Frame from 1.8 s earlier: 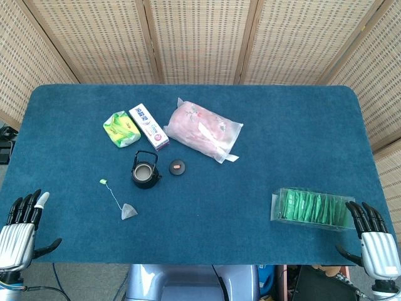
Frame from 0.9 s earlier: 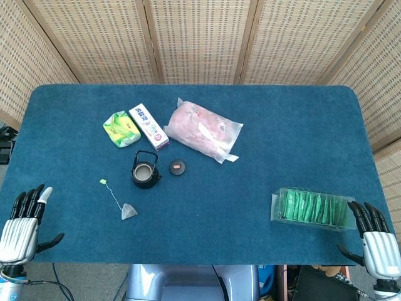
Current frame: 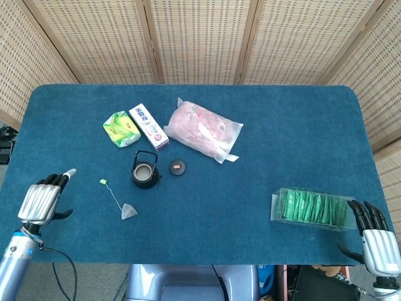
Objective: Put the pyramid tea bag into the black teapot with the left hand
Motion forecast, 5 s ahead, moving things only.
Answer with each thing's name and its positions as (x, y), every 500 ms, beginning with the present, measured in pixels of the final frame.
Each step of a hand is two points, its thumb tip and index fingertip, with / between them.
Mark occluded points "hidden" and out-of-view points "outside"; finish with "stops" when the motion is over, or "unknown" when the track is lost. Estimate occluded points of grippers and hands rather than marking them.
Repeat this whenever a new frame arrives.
left robot hand: (71, 211)/(75, 170) (79, 196)/(83, 168) (88, 189)/(91, 169) (96, 186)/(97, 172) (102, 184)/(103, 176) (103, 184)/(104, 177) (103, 183)/(104, 178) (105, 182)/(105, 179) (107, 183)/(106, 180) (108, 180)/(107, 176) (114, 176)/(114, 172)
right robot hand: (338, 244)/(348, 201) (341, 245)/(352, 203) (342, 246)/(353, 203) (344, 246)/(356, 204) (346, 247)/(359, 205) (348, 248)/(362, 206) stops

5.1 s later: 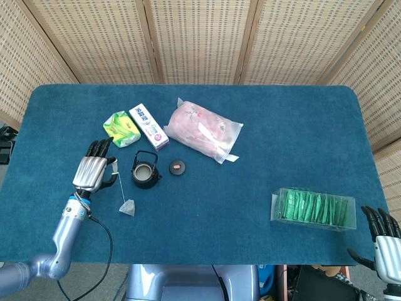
pyramid tea bag: (127, 207) (139, 191) (155, 179) (138, 173) stops
left robot hand: (116, 175)/(116, 171) (128, 177)/(128, 173) (133, 167)/(132, 162) (131, 159)/(130, 154) (128, 161)/(127, 157) (125, 168)/(125, 164) (120, 178)/(120, 173) (114, 186)/(116, 180) (108, 191)/(114, 174) (103, 193)/(111, 171) (104, 195)/(115, 175)

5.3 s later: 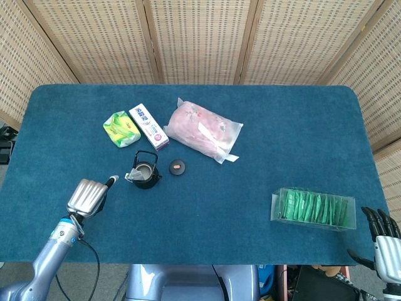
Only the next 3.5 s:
pyramid tea bag: (135, 175) (136, 175) (139, 171) (143, 171) stops
left robot hand: (105, 196)/(117, 177) (122, 198)/(133, 178) (125, 192)/(137, 171) (130, 190)/(143, 171) (132, 189)/(141, 172) (127, 186)/(139, 167) (99, 188)/(105, 160) (73, 207)/(71, 174)

